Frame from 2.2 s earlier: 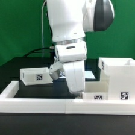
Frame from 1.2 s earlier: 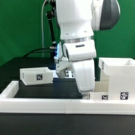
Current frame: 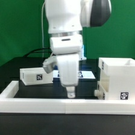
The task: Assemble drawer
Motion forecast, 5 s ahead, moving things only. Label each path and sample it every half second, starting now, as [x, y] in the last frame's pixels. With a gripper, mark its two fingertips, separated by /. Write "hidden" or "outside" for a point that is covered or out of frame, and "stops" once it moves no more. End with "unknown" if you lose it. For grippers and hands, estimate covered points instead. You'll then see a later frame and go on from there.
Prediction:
gripper: [72, 97]/[71, 89] [56, 82]/[60, 79] [55, 82]/[60, 79] [50, 80]/[63, 77] [45, 73]/[63, 71] [45, 72]/[63, 71] [42, 67]/[59, 65] [40, 68]/[57, 67] [38, 74]/[54, 72] [38, 78]/[54, 76] [42, 78]/[51, 77]

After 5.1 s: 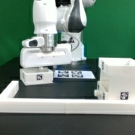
white drawer with knob: [36, 76] [42, 74] [50, 72] [59, 72] [63, 75] [67, 76] [73, 77] [79, 79] [80, 80] [84, 79] [87, 78]
gripper: [44, 77]/[49, 77] [48, 76]/[49, 76] [64, 72]/[65, 72] [67, 72]/[68, 72] [67, 74]/[68, 74] [67, 75]/[67, 74] [67, 75]/[67, 75] [74, 77]/[74, 77] [75, 78]/[75, 78] [79, 77]/[78, 77] [81, 77]/[81, 77]

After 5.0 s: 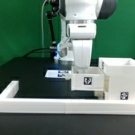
white drawer with knob: [87, 78] [89, 79] [90, 79] [92, 79] [93, 79] [93, 79] [95, 80] [96, 80] [97, 80] stops
gripper: [81, 77]/[81, 77] [83, 78]/[83, 78] [83, 78]/[83, 78] [86, 78]/[86, 78] [86, 78]/[86, 78] [88, 78]/[88, 78] [88, 78]/[88, 78] [89, 79]/[89, 78] [90, 78]/[90, 78] [90, 79]/[90, 78] [94, 75]/[92, 70]

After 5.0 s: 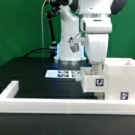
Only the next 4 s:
white drawer with knob: [98, 80] [98, 80] [98, 80] [98, 80] [98, 80] [102, 80] [109, 80] [113, 80] [117, 80]
gripper: [94, 75]/[92, 70] [86, 64]/[84, 59] [79, 65]/[76, 59] [72, 74]/[69, 67] [72, 87]/[70, 79] [85, 87]/[82, 78] [88, 88]/[86, 79] [100, 87]/[95, 78] [92, 88]/[89, 79]

